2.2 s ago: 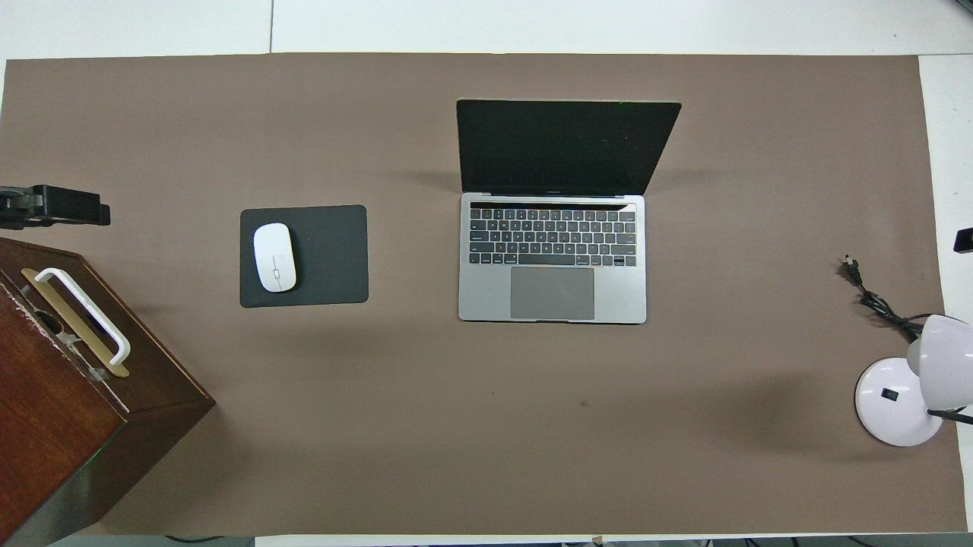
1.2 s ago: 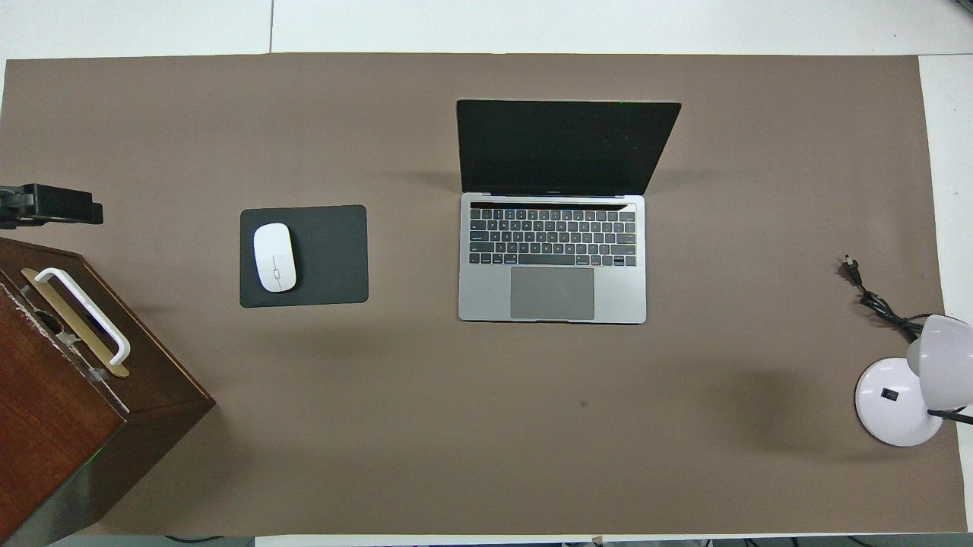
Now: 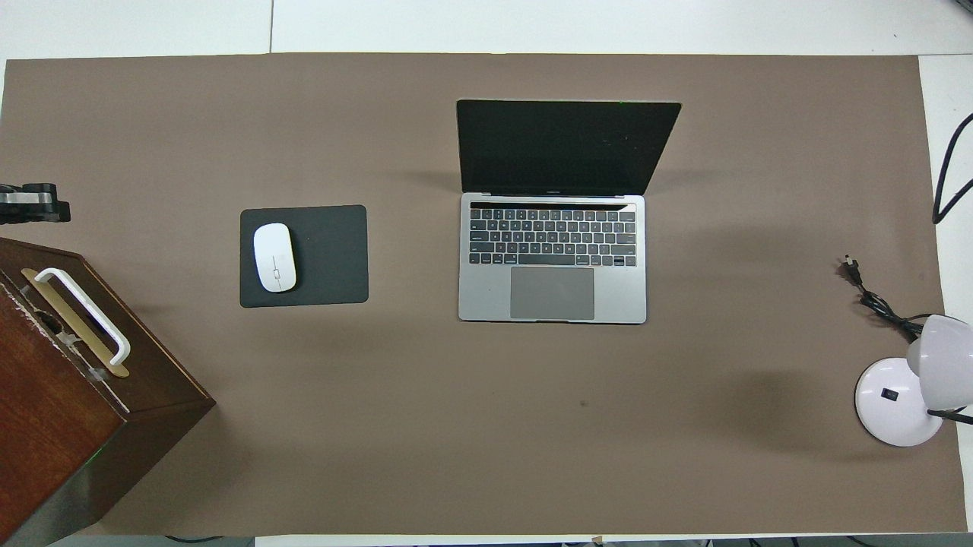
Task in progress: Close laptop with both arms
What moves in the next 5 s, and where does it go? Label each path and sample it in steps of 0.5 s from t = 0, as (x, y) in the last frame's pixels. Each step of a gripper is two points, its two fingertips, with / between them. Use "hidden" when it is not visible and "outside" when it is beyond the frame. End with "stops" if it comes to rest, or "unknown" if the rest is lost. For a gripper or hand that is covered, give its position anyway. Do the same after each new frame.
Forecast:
robot's left gripper: (57, 210)/(57, 210) (50, 204)/(50, 204) (99, 196)/(98, 196) (222, 229)/(221, 229) (310, 257)/(310, 257) (392, 272)/(391, 272) (424, 275)/(424, 275) (450, 282)/(449, 282) (464, 282)/(463, 282) (467, 289)/(467, 289) (469, 291)/(468, 291)
robot's right gripper: outside (914, 75)/(913, 75) (867, 102)/(866, 102) (887, 70)/(887, 70) (822, 48)/(821, 48) (740, 53)/(739, 53) (677, 59)/(676, 58) (625, 55)/(625, 55) (610, 30)/(609, 30) outside outside

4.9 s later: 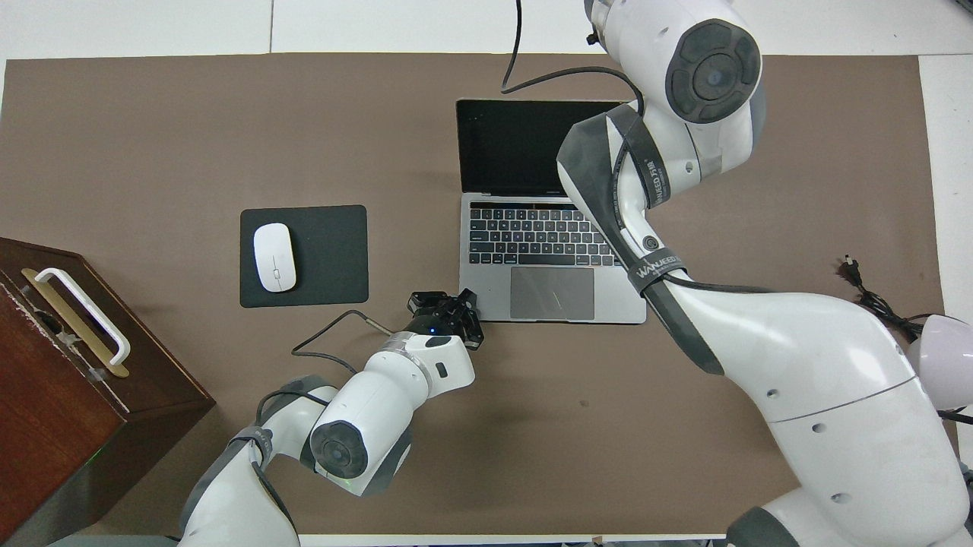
silver laptop: (559, 211) (559, 211) (559, 211) (559, 211) (559, 211) (559, 211) (559, 211) (559, 211) (559, 211) (557, 235) (555, 257)
robot's right gripper: outside outside (553, 6)/(552, 6) (553, 3)/(553, 3) (542, 10)/(542, 10) (544, 32)/(543, 31) (560, 65)/(559, 65) (557, 85)/(557, 85) (574, 104)/(574, 104) (586, 146)/(586, 145) (560, 219)/(560, 219)

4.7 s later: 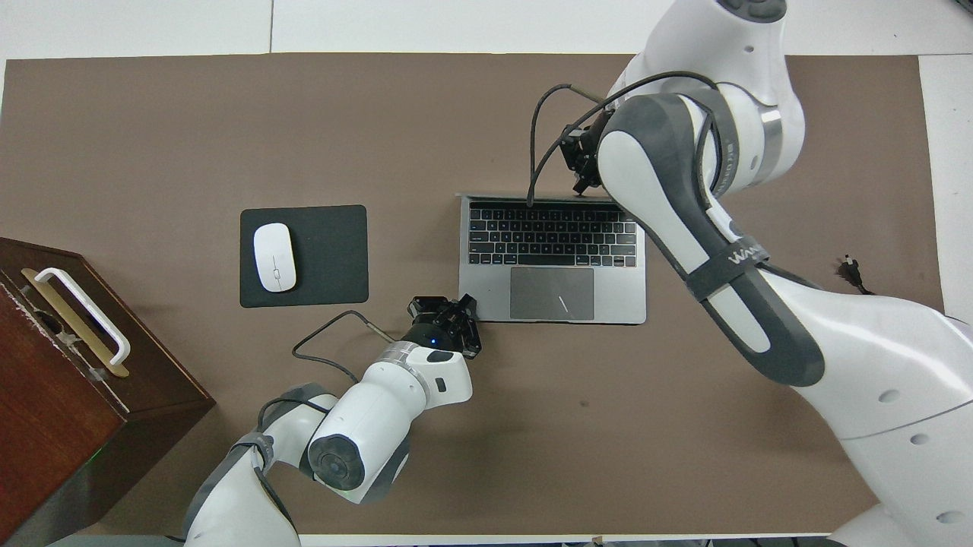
robot's left gripper: (468, 296)/(467, 296) (468, 296)/(467, 296) (468, 296)/(467, 296) (468, 296)/(467, 296) (468, 296)/(467, 296) (467, 296)/(467, 295) (466, 295)/(466, 295) (460, 293)/(460, 293) (423, 295)/(422, 294) (396, 299)/(395, 299) (335, 286)/(334, 285)
robot's right gripper: (580, 184)/(579, 184) (547, 238)/(547, 237) (564, 231)/(563, 230) (720, 160)/(719, 160) (874, 121)/(841, 122) (938, 169)/(851, 162) (879, 207)/(804, 178) (786, 221)/(706, 194) (840, 197)/(754, 190) (873, 188)/(785, 190) (908, 185)/(820, 188)

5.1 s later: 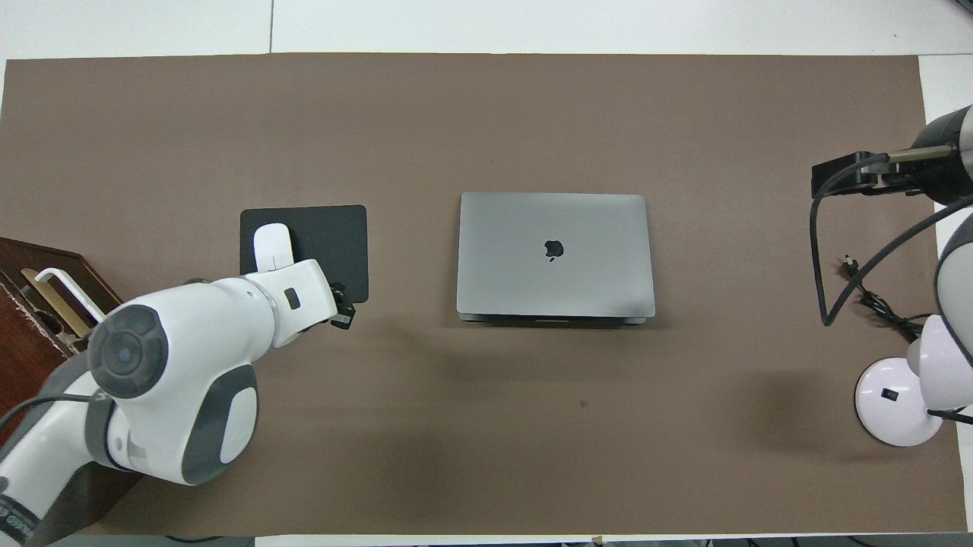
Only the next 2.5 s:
robot's left gripper: (318, 277)/(313, 275) (290, 274)/(235, 254) (193, 255)/(126, 247) (107, 244)/(34, 242) (54, 241)/outside (56, 243)/outside

